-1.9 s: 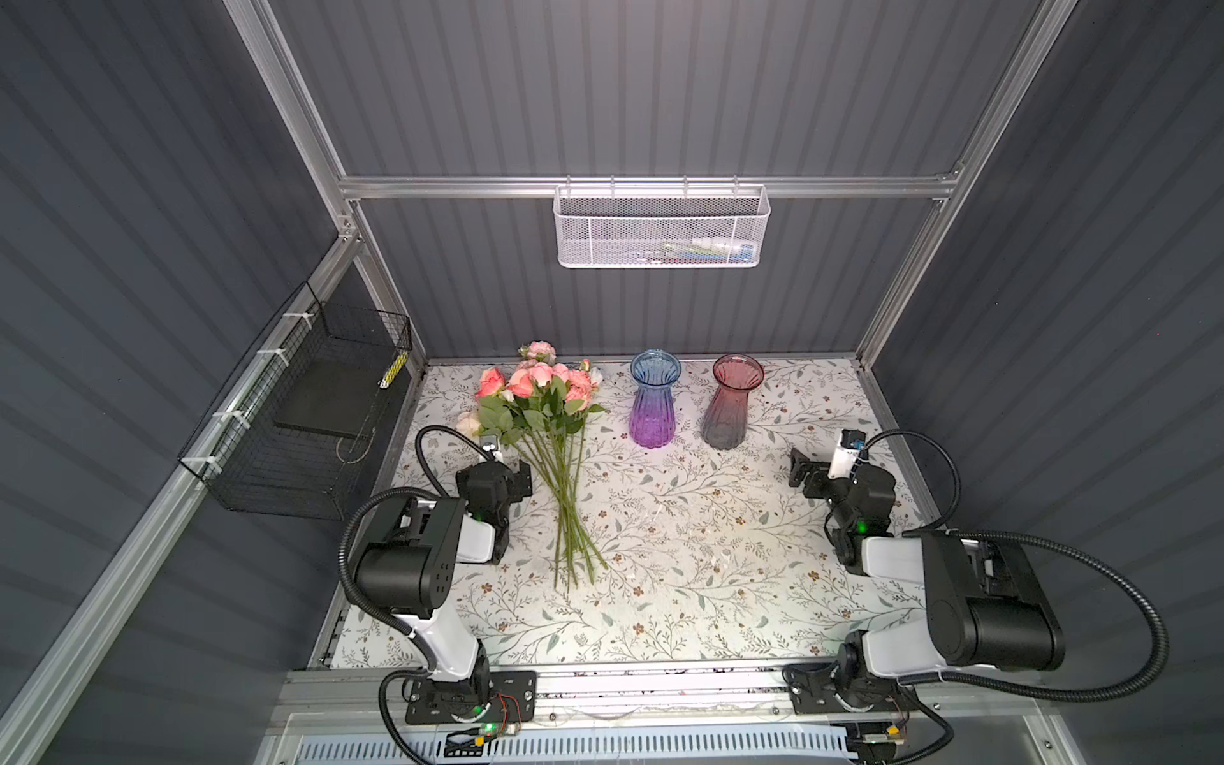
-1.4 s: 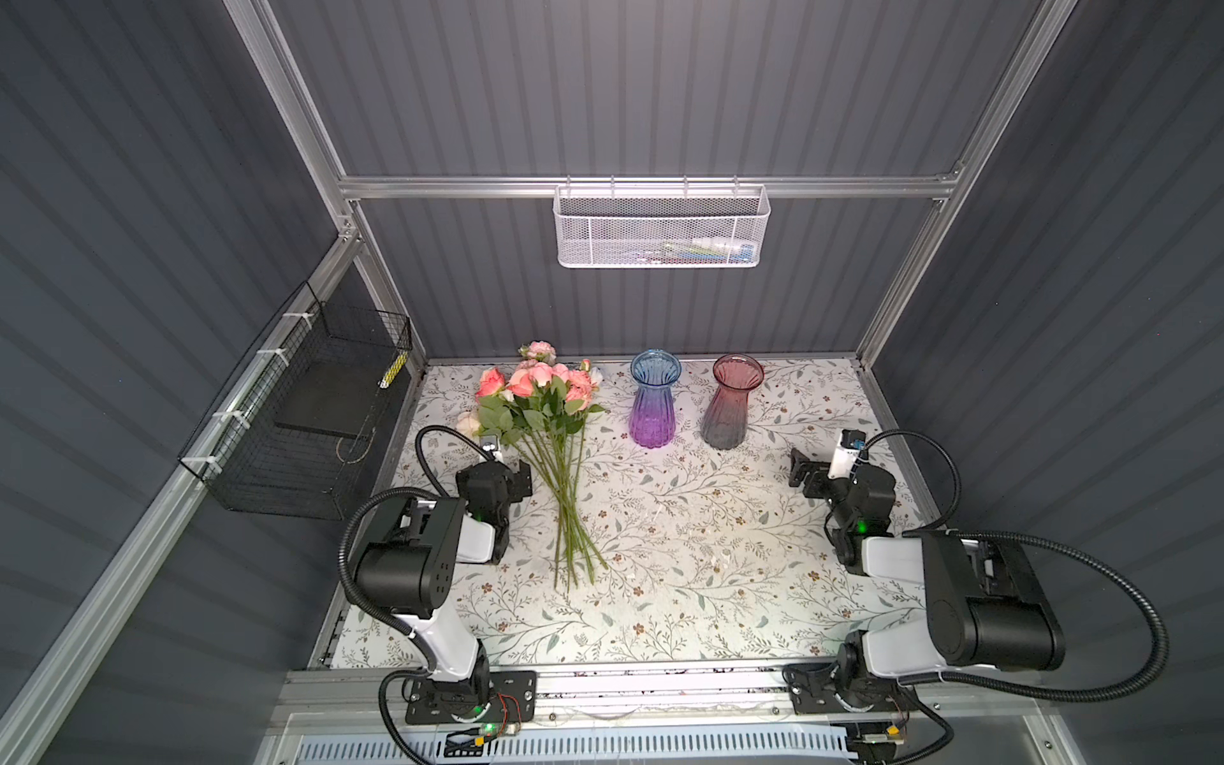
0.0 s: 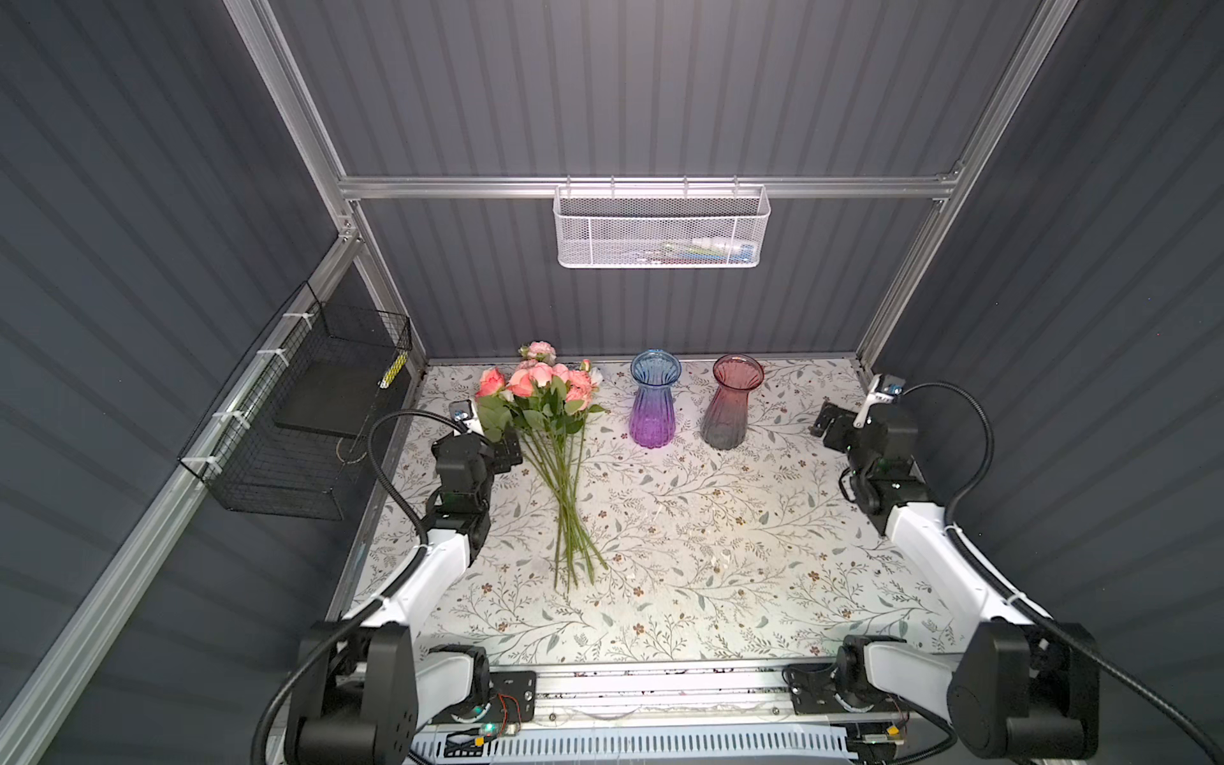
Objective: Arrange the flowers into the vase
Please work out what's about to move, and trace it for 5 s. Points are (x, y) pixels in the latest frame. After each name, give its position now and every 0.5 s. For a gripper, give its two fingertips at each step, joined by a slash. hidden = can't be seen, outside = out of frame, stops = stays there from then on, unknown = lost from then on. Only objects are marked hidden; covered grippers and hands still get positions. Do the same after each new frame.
red glass vase: (731, 400) (731, 400) (731, 400) (731, 400) (731, 400) (731, 400) (733, 402) (728, 416) (710, 446) (682, 478) (672, 485)
robot's left gripper: (457, 433)/(507, 425) (462, 450)/(502, 423) (500, 479)/(533, 454) (510, 488)/(542, 464) (514, 488)/(546, 464) (514, 488)/(546, 464) (514, 488)/(546, 464) (507, 488)/(541, 465) (509, 490)/(542, 466) stops
robot's right gripper: (825, 405)/(875, 420) (839, 395)/(862, 419) (804, 360)/(821, 370) (765, 357)/(782, 365) (755, 369)/(772, 375) (743, 381)/(756, 386) (742, 380)/(747, 382) (751, 405)/(755, 407) (719, 434)/(723, 435) (692, 468)/(696, 468) (688, 473)/(694, 473)

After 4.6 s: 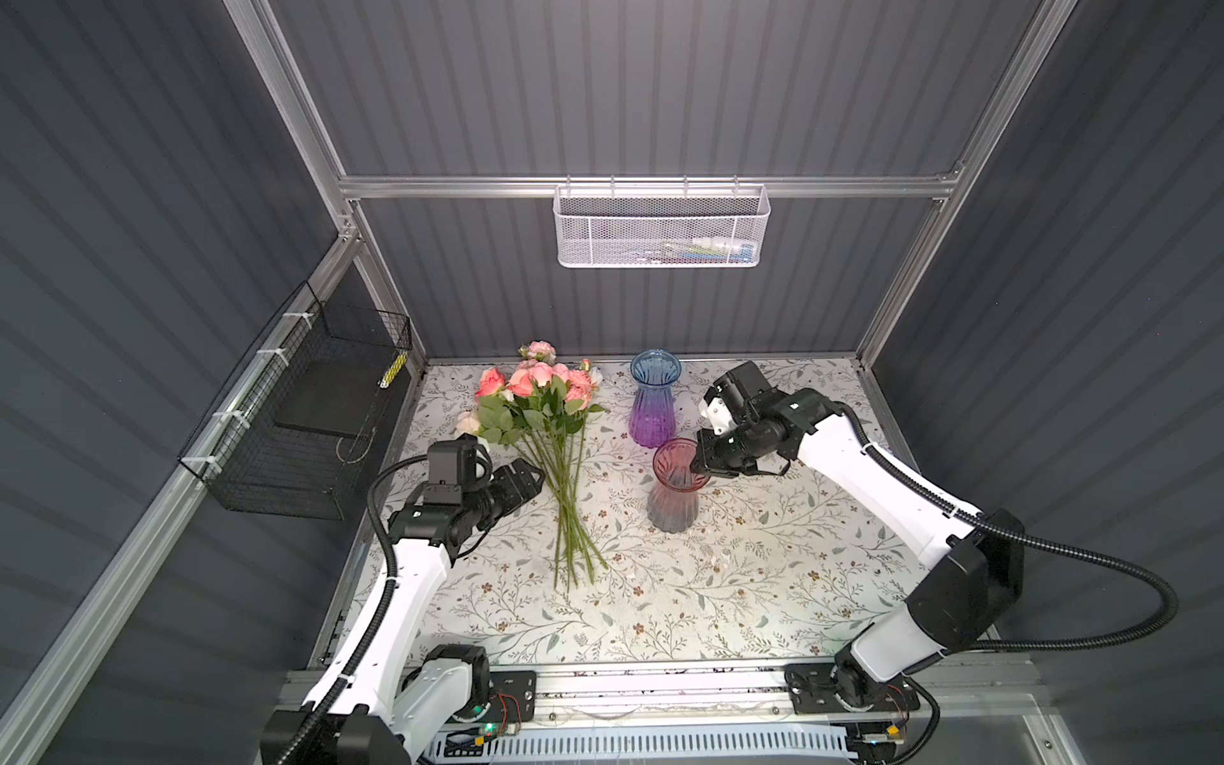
pale pink rose: (553, 432) (553, 432) (553, 432) (553, 432) (553, 432) (553, 429) (538, 375) (562, 338) (593, 305) (602, 320) (601, 330)
robot's left gripper: (511, 498)/(543, 475) (513, 499)/(545, 475) (520, 484)/(544, 469) (555, 458)/(565, 456) (555, 457)/(561, 456) (558, 460)/(559, 460) (541, 412)/(543, 412) (541, 379)/(542, 379) (609, 350)/(610, 350) (622, 380)/(623, 380) (620, 387)/(621, 387)
robot's right gripper: (691, 470)/(695, 470) (684, 469)/(694, 470) (690, 455)/(711, 455) (748, 460)/(763, 461) (752, 465)/(763, 467) (752, 464)/(763, 466) (746, 461)/(761, 464) (724, 459)/(740, 455) (646, 432)/(660, 420) (615, 433)/(624, 427) (606, 417)/(613, 413)

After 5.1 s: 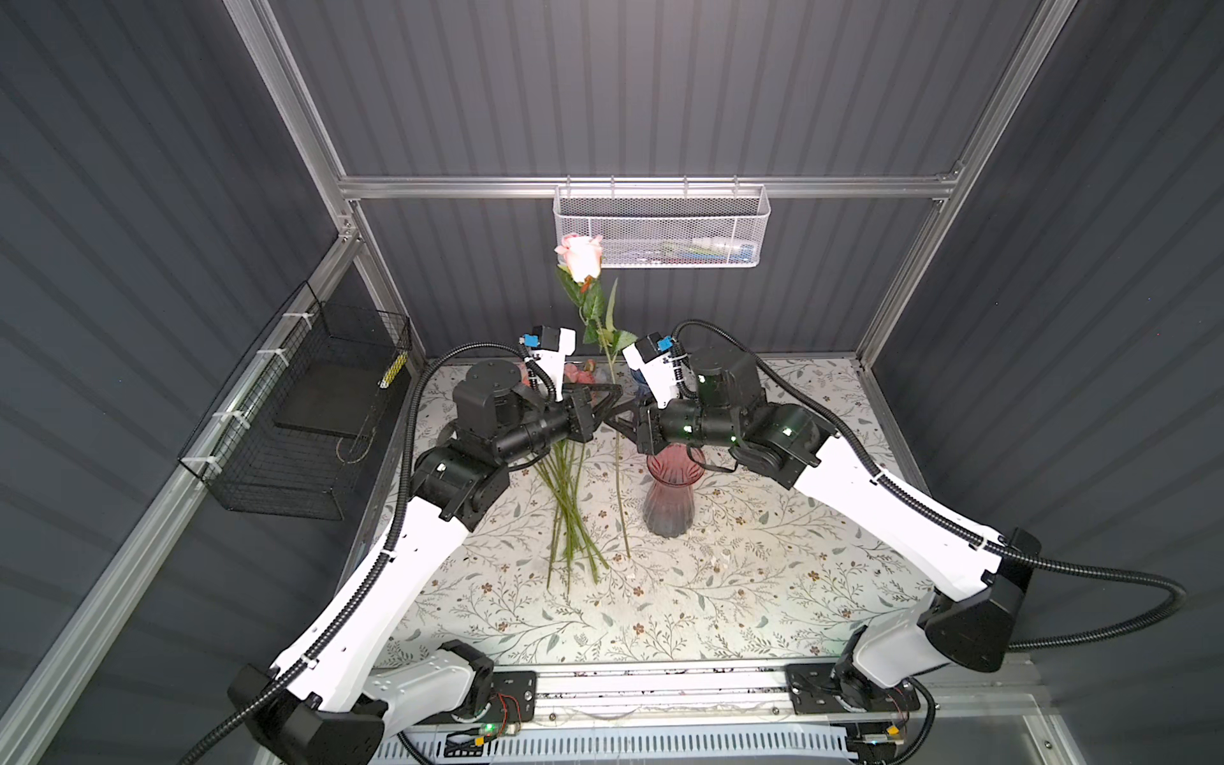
pale pink rose: (600, 331) (600, 331) (656, 251) (700, 245) (701, 294) (702, 344) (703, 364) stops
robot's left gripper: (620, 390)/(621, 390) (588, 384)/(623, 387) (501, 411)/(554, 405) (500, 441)/(553, 431) (517, 447)/(567, 437) (533, 446)/(581, 436) (543, 448)/(585, 440) (539, 447)/(558, 443) (551, 430)/(563, 428) (549, 435)/(562, 432) (553, 442)/(563, 440)
robot's right gripper: (604, 418)/(607, 416) (605, 419)/(606, 418) (644, 359)/(646, 358) (688, 342)/(689, 342) (682, 398)/(685, 397) (672, 423)/(685, 419) (706, 448)/(723, 442) (720, 468)/(736, 464) (717, 477)/(733, 474) stops

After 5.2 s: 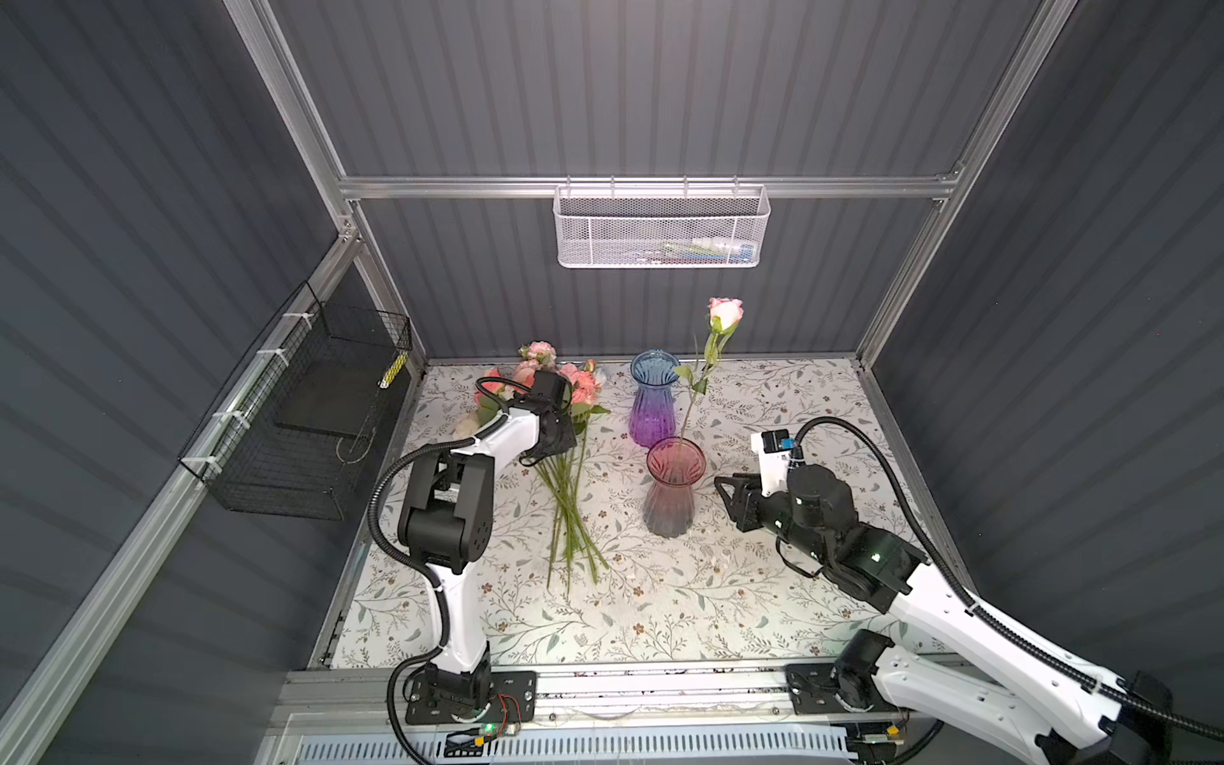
large coral rose: (543, 426) (542, 412) (542, 398) (560, 362) (585, 319) (583, 314) (585, 317) (603, 286) (660, 218) (685, 235) (664, 319)
robot's left gripper: (555, 445)/(562, 444) (554, 444)/(557, 443) (549, 434)/(551, 433) (548, 408)/(550, 408) (615, 374)/(617, 375) (609, 379)/(611, 380) (600, 390)/(610, 395) (532, 422)/(577, 436) (453, 471)/(504, 457) (453, 481)/(503, 461) (464, 479)/(514, 460)
robot's right gripper: (716, 480)/(732, 477) (717, 479)/(733, 477) (719, 479)/(735, 477) (719, 468)/(735, 465) (655, 453)/(673, 442) (600, 442)/(619, 431) (594, 441)/(596, 440) (603, 428)/(604, 427) (649, 336)/(651, 336) (685, 357)/(687, 356) (679, 415)/(681, 414)

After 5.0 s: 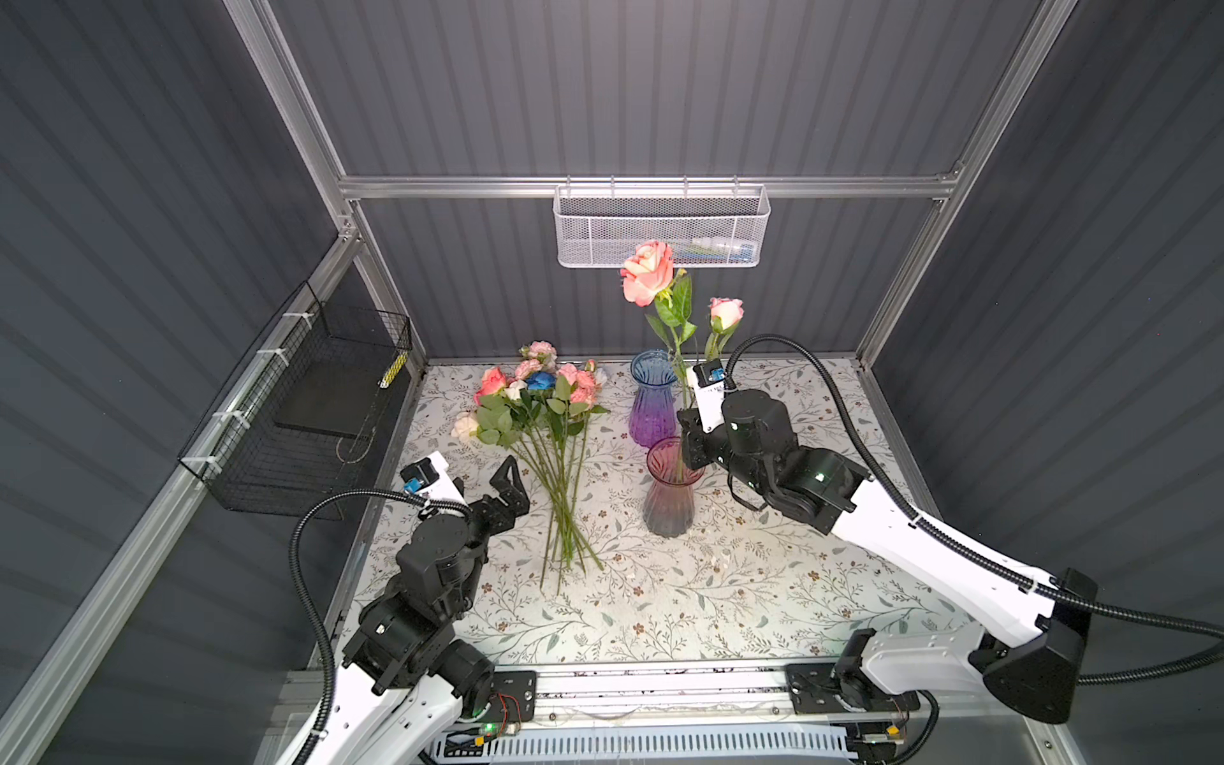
large coral rose: (664, 319) (646, 344) stops
pale pink rose with broad leaves: (568, 426) (568, 426) (568, 426) (568, 426) (568, 426) (568, 426) (567, 426) (567, 418) (567, 399) (566, 375) (544, 381)
robot's left gripper: (464, 479)/(514, 460) (466, 480)/(515, 460) (487, 478)/(536, 459) (499, 463)/(549, 445) (531, 443)/(555, 437) (559, 423)/(575, 423) (559, 441)/(568, 442) (563, 446)/(565, 446) (567, 416)/(570, 416) (572, 401)/(574, 401) (547, 423)/(549, 424)
robot's right gripper: (679, 415)/(681, 414) (666, 438)/(669, 436) (668, 441)/(677, 438) (688, 442)/(700, 437) (733, 467)/(747, 464) (744, 478)/(757, 476) (745, 478)/(758, 478) (743, 478)/(756, 478) (747, 472)/(760, 471) (745, 464)/(758, 462) (693, 463)/(710, 454)

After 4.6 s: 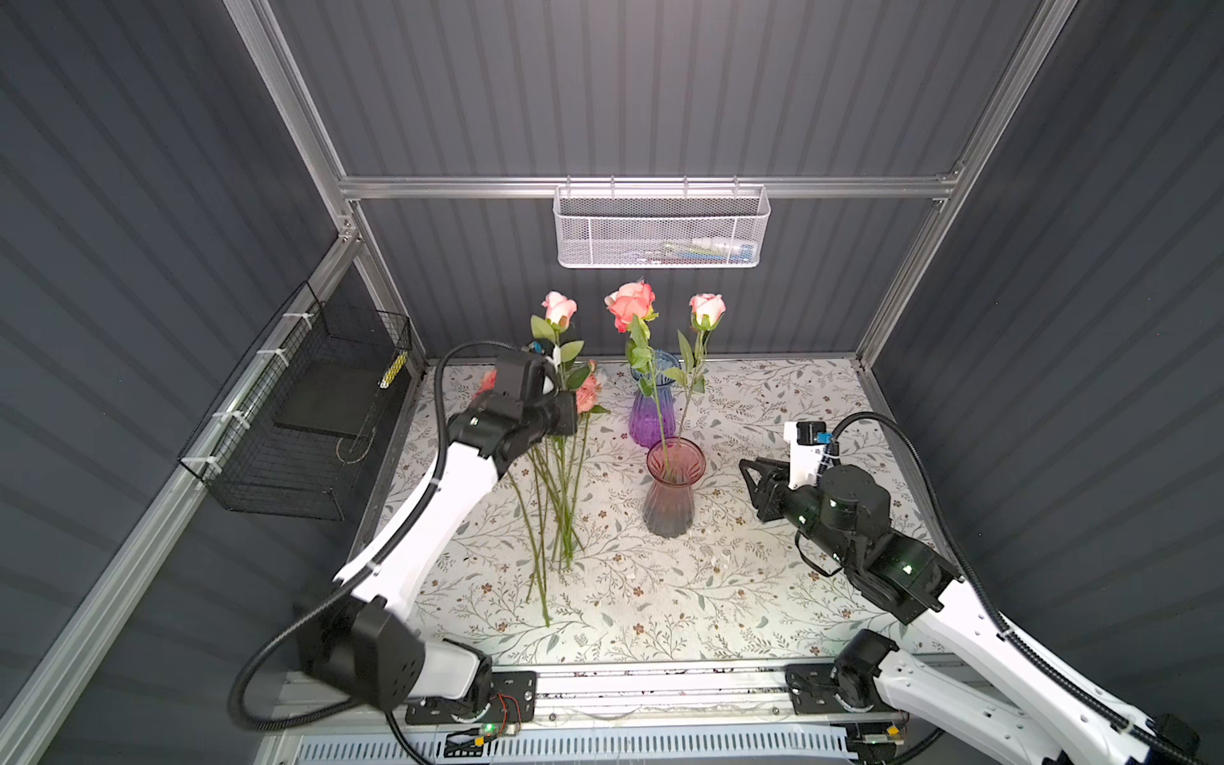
pale pink rose with broad leaves: (558, 373) (540, 382) (524, 392) (516, 400) (534, 388) (551, 377) (597, 325) (657, 269) (713, 229) (679, 298) (661, 357)
robot's left gripper: (569, 404)/(571, 404) (546, 418)/(548, 418) (563, 423)/(565, 423) (557, 430)/(558, 430) (542, 430)/(571, 434) (470, 449)/(517, 444) (437, 499)/(482, 468) (459, 512)/(503, 481) (469, 501)/(512, 469) (476, 482)/(521, 453) (485, 469)/(530, 441)
robot's right gripper: (740, 463)/(754, 461) (678, 458)/(696, 447) (575, 463)/(594, 446) (558, 469)/(564, 464) (560, 468)/(561, 466) (578, 456)/(579, 455) (601, 423)/(603, 422) (655, 376)/(657, 375) (710, 317)/(712, 316) (681, 378)/(683, 378) (681, 400)/(692, 396)

